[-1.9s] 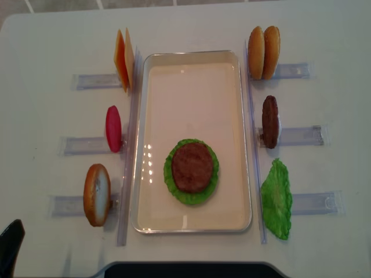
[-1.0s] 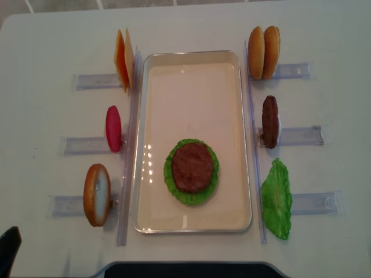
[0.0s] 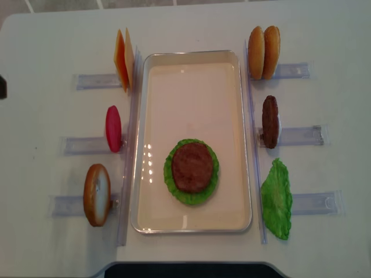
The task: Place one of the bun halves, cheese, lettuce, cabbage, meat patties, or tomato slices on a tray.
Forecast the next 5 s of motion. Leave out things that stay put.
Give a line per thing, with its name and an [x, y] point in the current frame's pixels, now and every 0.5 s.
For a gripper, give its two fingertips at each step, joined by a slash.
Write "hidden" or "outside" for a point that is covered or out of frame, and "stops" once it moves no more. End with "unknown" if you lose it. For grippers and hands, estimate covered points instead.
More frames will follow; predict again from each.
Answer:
black robot gripper: [0, 102]/[5, 96] [6, 46]/[32, 41] [16, 30]/[49, 26] [18, 29]/[51, 24] [70, 34]/[100, 27] [106, 32]/[136, 25] [109, 43]/[138, 37] [115, 48]/[143, 42] [120, 53]/[146, 47] [120, 55]/[146, 50] [121, 58]/[147, 54]

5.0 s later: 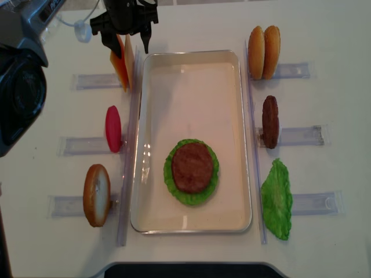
orange cheese slice: [129, 59] [129, 59] [129, 59] [129, 59] [131, 60] [133, 61] [135, 53] [137, 41] [133, 13] [105, 36] [87, 73]
black robot gripper: [121, 58]/[147, 54] [118, 52]/[143, 48] [122, 52]/[144, 48] [125, 51]/[143, 49] [129, 50]/[138, 49] [135, 50]/[139, 49] [134, 38]/[138, 37] [132, 25]/[136, 24] [125, 3]/[129, 3] [98, 23]/[102, 21] [79, 62]/[84, 60]

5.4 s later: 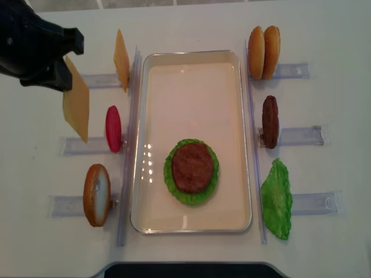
orange cheese slice: [76, 100] [89, 121] [150, 129] [187, 137] [205, 149] [201, 145] [201, 152] [201, 155] [200, 157] [199, 158] [196, 160]
black robot gripper: [67, 91]/[71, 89] [81, 113]/[85, 111] [139, 124]/[143, 120] [173, 131]/[177, 127] [195, 143]/[198, 139] [190, 138]/[194, 134] [191, 145]/[195, 141] [191, 148]/[195, 144] [191, 149]/[194, 145] [188, 151]/[192, 147] [183, 154]/[187, 150]

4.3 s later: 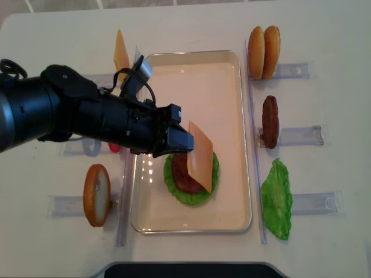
orange cheese slice: [200, 157] [197, 160] [194, 162] [192, 163] [186, 169] stops
black robot gripper: [190, 149]/[194, 145] [185, 153]/[188, 149] [180, 156]/[183, 153] [176, 158]/[180, 155] [169, 165]/[173, 162] [159, 168]/[180, 160] [148, 164]/[173, 157] [125, 123]/[155, 118] [94, 104]/[129, 102] [29, 102]/[67, 97] [2, 102]/[38, 96]

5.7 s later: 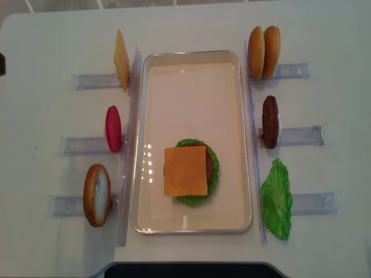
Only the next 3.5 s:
black robot gripper: [0, 80]/[4, 74] outside [0, 166]/[4, 162] [0, 187]/[11, 183] [0, 208]/[17, 205] [0, 220]/[22, 217] [0, 225]/[26, 222] [0, 225]/[26, 222]

